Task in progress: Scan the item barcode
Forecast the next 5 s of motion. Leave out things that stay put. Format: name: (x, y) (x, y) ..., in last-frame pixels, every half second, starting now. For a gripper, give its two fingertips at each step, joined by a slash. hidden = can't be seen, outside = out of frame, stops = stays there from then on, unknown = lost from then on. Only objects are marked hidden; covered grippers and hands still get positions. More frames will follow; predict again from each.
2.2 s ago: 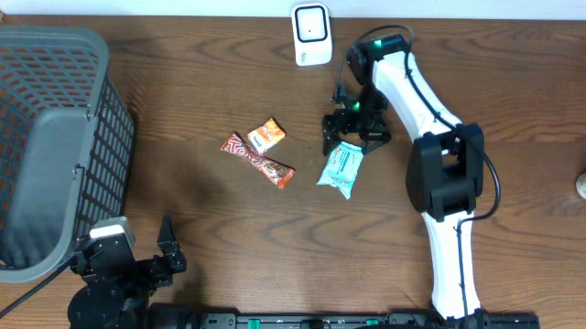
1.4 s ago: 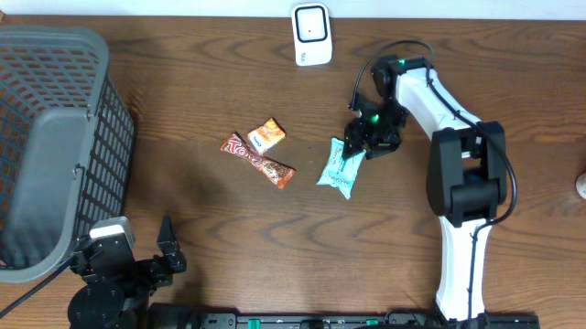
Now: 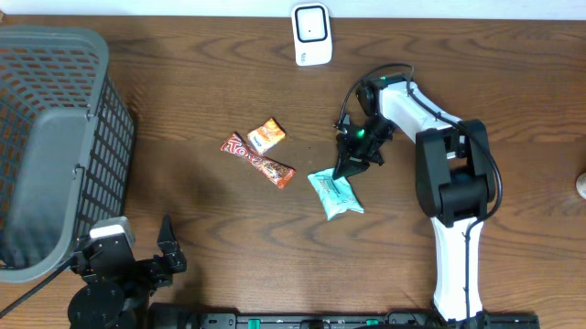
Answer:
light teal packet: (335, 193) (393, 170) hidden hidden (320, 191) (320, 191) (320, 191) (320, 191) (316, 195) (319, 206) (320, 164)
robot's right gripper: (340, 177)/(340, 177) (400, 147)/(400, 147) (372, 128)/(372, 128) (321, 156)/(321, 156) (289, 203)/(304, 188) (264, 219)/(293, 193) (311, 163)/(345, 152) (306, 187)/(334, 180) (317, 190)/(317, 190) (319, 199)/(319, 199) (330, 154)/(330, 154)

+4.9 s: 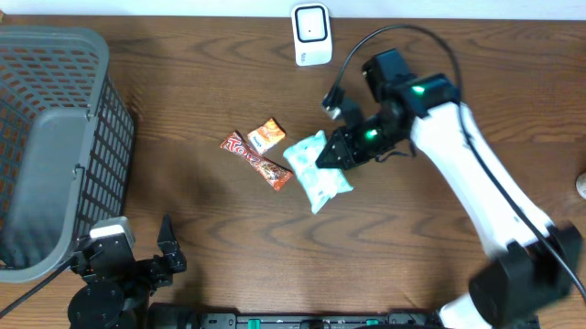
light teal packet: (317, 171) (329, 143) (322, 63) (314, 31) (307, 11) (306, 22) (304, 32) (305, 37) (321, 54) (450, 88) (552, 157)
robot's right gripper: (320, 164)/(320, 164) (342, 145)/(342, 145) (335, 54)/(335, 54) outside (305, 8)/(305, 8) (303, 23)/(303, 23) (300, 33)/(300, 33) (303, 37)/(303, 37) (318, 55)/(318, 55) (473, 72)/(473, 72) (555, 139)/(556, 139)

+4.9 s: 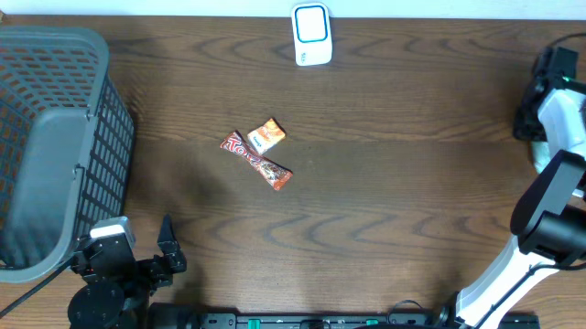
light teal packet: (552, 157) hidden (566, 174) stops
small orange and white packet: (266, 135) (266, 135) (266, 135) (266, 135) hidden (275, 140) (317, 147) (333, 164) (333, 164) (338, 170) (342, 177)
robot's right gripper: (544, 133)/(544, 134) (496, 104)/(543, 113) (306, 109)/(339, 97) (243, 134)/(276, 110) (245, 138)/(277, 115) (260, 142)/(282, 128) (310, 149)/(331, 143) (311, 161)/(352, 156) (310, 160)/(349, 149) (318, 166)/(346, 159) (323, 174)/(350, 172)

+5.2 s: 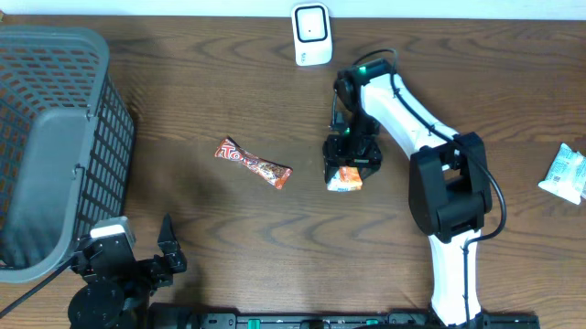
small orange and white packet: (344, 179) (343, 185) (340, 188) (319, 131) (307, 49) (309, 11) hidden hidden (546, 122) (546, 139) (546, 139)
robot's right gripper: (329, 182)/(355, 183) (328, 195)/(355, 198) (323, 189)/(348, 191) (302, 136)/(324, 135) (296, 39)/(320, 33) (300, 6)/(322, 3) (304, 19)/(323, 16) (375, 36)/(391, 29) (514, 100)/(531, 99) (521, 100)/(561, 116) (331, 99)/(365, 93)

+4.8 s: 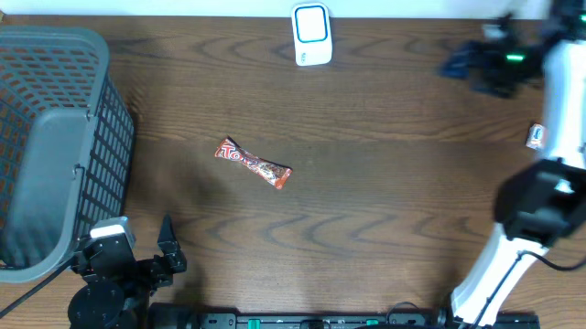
red Top candy bar: (254, 163) (254, 163) (254, 163) (255, 165) (265, 183) (287, 164) (304, 146) (315, 162) (327, 177) (327, 178) (334, 182)
robot's right gripper: (423, 72)/(453, 84) (245, 146)/(274, 117) (243, 174)/(260, 153) (252, 161)/(253, 160) (265, 202)/(265, 202) (282, 151)/(282, 151) (302, 147)/(302, 147) (321, 163)/(339, 160) (318, 160)/(318, 160) (306, 168)/(306, 168) (314, 157)/(314, 157)

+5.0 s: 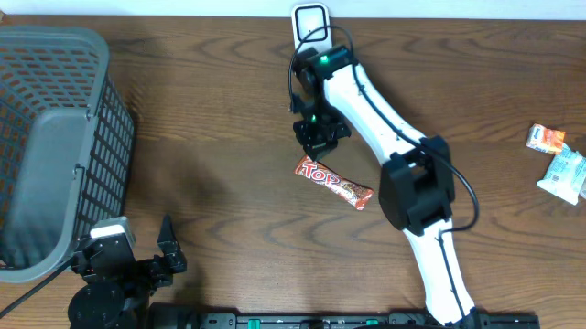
red Top candy bar: (334, 182) (334, 187) (335, 188) (336, 187) (337, 186) (337, 186) (337, 186) (337, 186) (335, 186) (330, 202) (327, 211)
robot's right gripper: (314, 157)/(314, 157) (327, 185)/(327, 185) (323, 157)/(323, 157) (326, 189)/(326, 189) (323, 169)/(361, 154) (351, 157)/(393, 133) (391, 168)/(447, 141) (345, 195)/(380, 167) (335, 208)/(356, 184) (342, 182)/(342, 182) (322, 224)/(322, 224)

